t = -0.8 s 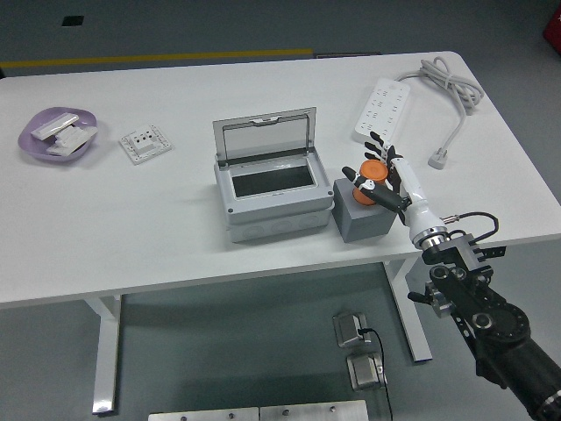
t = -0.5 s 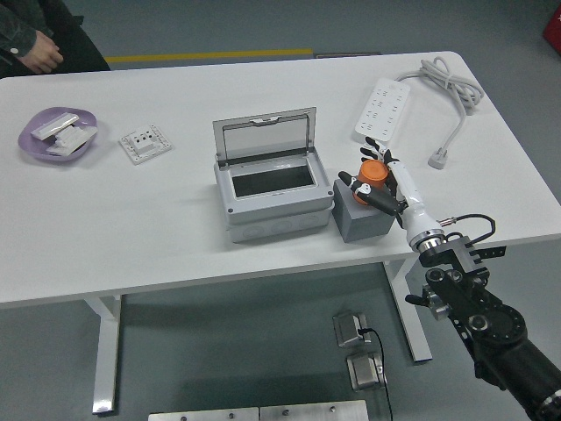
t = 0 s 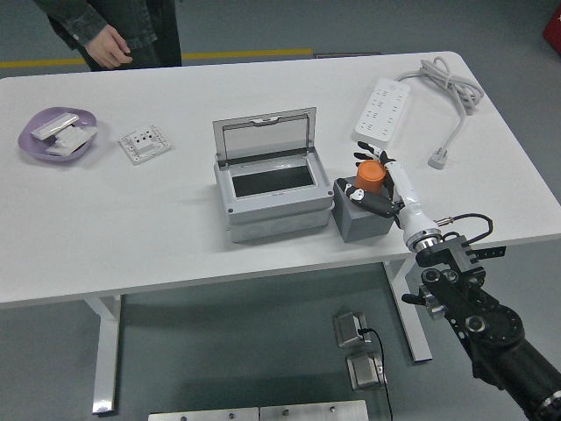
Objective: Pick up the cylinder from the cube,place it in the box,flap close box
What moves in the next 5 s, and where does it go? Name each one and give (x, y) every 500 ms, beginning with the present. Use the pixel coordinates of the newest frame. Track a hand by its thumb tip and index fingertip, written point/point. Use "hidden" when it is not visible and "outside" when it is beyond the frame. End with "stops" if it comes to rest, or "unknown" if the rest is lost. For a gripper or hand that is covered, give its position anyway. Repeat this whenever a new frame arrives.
orange cylinder: (369, 182) (367, 183) (367, 160) (273, 146) (279, 158) (281, 164) (280, 165) (274, 178) (270, 187) stops
white and black robot hand: (339, 182)/(359, 143) (352, 173)/(350, 152) (346, 150)/(342, 137) (248, 154)/(239, 147) (260, 169)/(251, 161) (263, 178)/(251, 167) (262, 181)/(247, 159) (249, 192)/(239, 148) (240, 169)/(238, 113) (253, 146)/(254, 94) (268, 147)/(271, 101)
human hand on the left: (129, 51)/(131, 60) (153, 64)/(156, 72) (167, 54)/(162, 68) (168, 58)/(162, 72) (181, 58)/(166, 80) stops
human hand on the right: outside (266, 43)/(267, 50) (257, 100)/(261, 114) (267, 112)/(276, 125) (271, 109)/(279, 128) (273, 106)/(280, 131) (272, 105)/(279, 134) (271, 103)/(279, 136) stops

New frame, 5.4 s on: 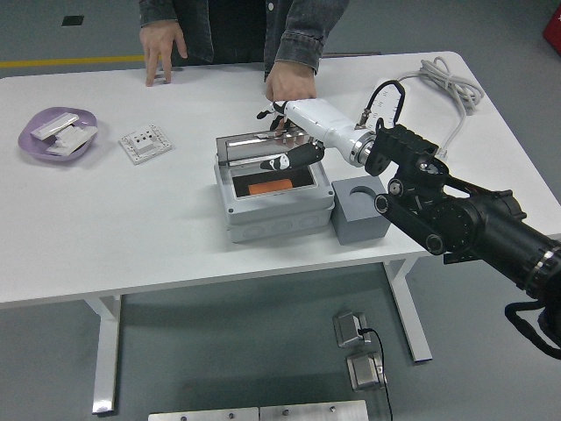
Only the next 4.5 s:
transparent hinged box lid: (266, 146) (269, 160) (271, 171) stops
white and black robot hand: (261, 165)/(258, 117) (271, 185)/(265, 138) (279, 194)/(273, 147) (291, 181)/(296, 132) (359, 164)/(376, 121) (429, 151)/(453, 115) (497, 139)/(526, 106) (516, 130)/(548, 98) (505, 124)/(534, 92) (508, 118)/(535, 87)
human hand on the left: (185, 57)/(168, 82) (182, 57)/(166, 80) (153, 45)/(138, 59) (75, 11)/(66, 19) outside outside outside outside outside outside
human hand on the right: (270, 100)/(273, 129) (272, 102)/(278, 133) (269, 109)/(280, 126) (144, 59)/(150, 68) outside outside outside outside outside outside

